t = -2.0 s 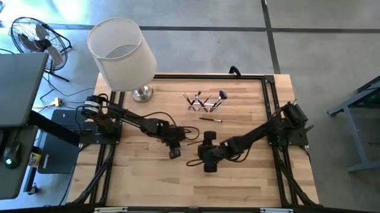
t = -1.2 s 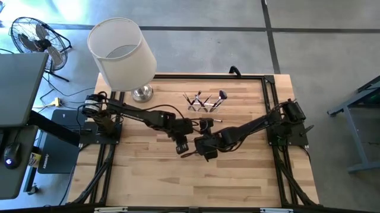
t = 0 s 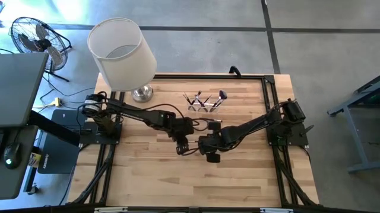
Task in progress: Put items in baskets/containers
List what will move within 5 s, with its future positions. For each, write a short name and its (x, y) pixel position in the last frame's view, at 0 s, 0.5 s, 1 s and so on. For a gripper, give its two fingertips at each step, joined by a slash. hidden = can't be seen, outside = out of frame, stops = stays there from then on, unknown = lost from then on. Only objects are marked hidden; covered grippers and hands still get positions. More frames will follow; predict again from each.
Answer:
thin brown makeup brush: (194, 141) (210, 134) (216, 110) (211, 94) (208, 94) (207, 94) (203, 92) (195, 89) (183, 85) (176, 83) (176, 83)
robot's left gripper: (187, 143)/(188, 147) (183, 128)/(184, 133) (172, 127)/(174, 131) (172, 121)/(175, 125) stops
robot's right gripper: (207, 140)/(207, 140) (220, 144)/(221, 144) (215, 110)/(215, 110) (205, 100)/(205, 100) (203, 103)/(203, 103) (204, 102)/(204, 102) (199, 99)/(199, 99) (198, 98)/(198, 98) (198, 98)/(198, 96) (197, 98)/(198, 95) (200, 92)/(201, 89)

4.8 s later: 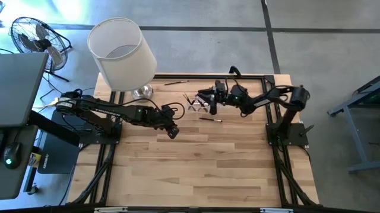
thin black makeup brush: (211, 120) (211, 120) (211, 120) (211, 120) (210, 121) (207, 126) (201, 137) (195, 148) (193, 147) stops
robot's left gripper: (174, 122)/(177, 125) (174, 122)/(177, 125) (174, 121)/(177, 124) (174, 122)/(177, 126) (176, 122)/(179, 125) (176, 123)/(179, 127) (174, 133)/(176, 137) (180, 148)/(179, 154) (186, 145)/(186, 150) (189, 142)/(189, 147) (188, 145)/(188, 146)
robot's right gripper: (197, 95)/(198, 92) (211, 103)/(212, 102) (232, 126)/(232, 125) (230, 122)/(232, 118) (225, 124)/(227, 119) (219, 125)/(220, 123) (208, 139)/(208, 139) (202, 152)/(202, 152) (202, 150)/(202, 150) (200, 147)/(200, 147) (199, 147)/(199, 147)

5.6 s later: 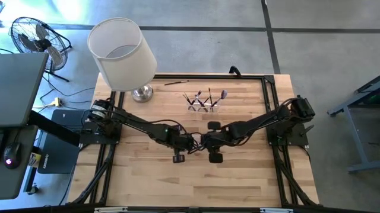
thin black makeup brush: (192, 145) (190, 133) (191, 128) (195, 128) stops
robot's left gripper: (184, 145)/(184, 146) (187, 139)/(187, 140) (195, 134)/(195, 135) (197, 133)/(197, 134) stops
robot's right gripper: (205, 148)/(205, 143) (213, 149)/(215, 145) (199, 128)/(200, 124) (195, 126)/(195, 122) (195, 134)/(195, 130) (196, 138)/(196, 134) (196, 130)/(196, 125) (196, 123)/(197, 119) (196, 125)/(196, 121) stops

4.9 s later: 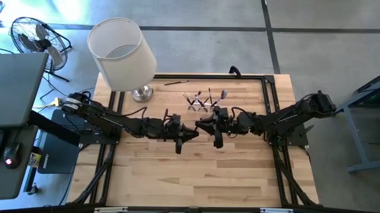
thin black makeup brush: (197, 127) (198, 129) (207, 114) (212, 99) (209, 99) (207, 100) stops
robot's left gripper: (199, 134)/(199, 135) (197, 133)/(198, 137) (184, 122)/(186, 127) (180, 106)/(184, 110) (179, 98)/(183, 102) (176, 100)/(180, 104) (175, 109)/(179, 113) (168, 117)/(172, 119) (164, 115)/(169, 117) (164, 109)/(168, 111) (174, 104)/(178, 107)
robot's right gripper: (196, 123)/(196, 122) (196, 125)/(196, 125) (205, 115)/(206, 114) (212, 90)/(212, 89) (209, 98)/(210, 96) (210, 96)/(213, 91) (215, 89)/(218, 85) (216, 88)/(218, 84) (216, 89)/(219, 85) stops

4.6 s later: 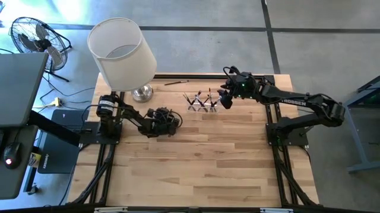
thin black makeup brush: (205, 102) (208, 102) (214, 103) (218, 103) (219, 102) (219, 102) (219, 102) (219, 102) (219, 102) (223, 102) (224, 102)
clear organizer with makeup brushes: (203, 106) (206, 107) (212, 107) (216, 107) (217, 107) (217, 106) (217, 106) (217, 106) (217, 106) (221, 106) (222, 106)
robot's left gripper: (164, 108)/(169, 110) (178, 104)/(182, 107) (196, 106)/(199, 110) (191, 108)/(194, 112) (178, 117)/(180, 120) (183, 101)/(183, 101) (178, 94)/(178, 94) (180, 97)/(180, 97) (183, 101)/(183, 101) (199, 110)/(199, 110) (191, 114)/(191, 114)
robot's right gripper: (217, 91)/(220, 87) (217, 91)/(220, 87) (217, 91)/(220, 87) (216, 89)/(218, 85) (207, 85)/(208, 83) (216, 90)/(216, 89) stops

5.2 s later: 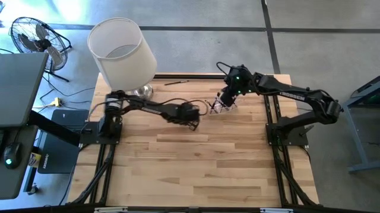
robot's left gripper: (187, 117)/(187, 117) (180, 124)/(180, 124) (177, 137)/(177, 137) (170, 142)/(170, 142) (167, 146)/(167, 146) (167, 146)/(167, 146) (166, 144)/(166, 144) (165, 143)/(165, 143) stops
robot's right gripper: (221, 91)/(221, 91) (225, 87)/(225, 87) (221, 100)/(221, 100) (205, 109)/(205, 109) (179, 108)/(179, 108) (173, 80)/(173, 80) (181, 81)/(181, 81) (186, 80)/(186, 80) (184, 84)/(184, 84) (184, 76)/(184, 76) (186, 78)/(186, 78)

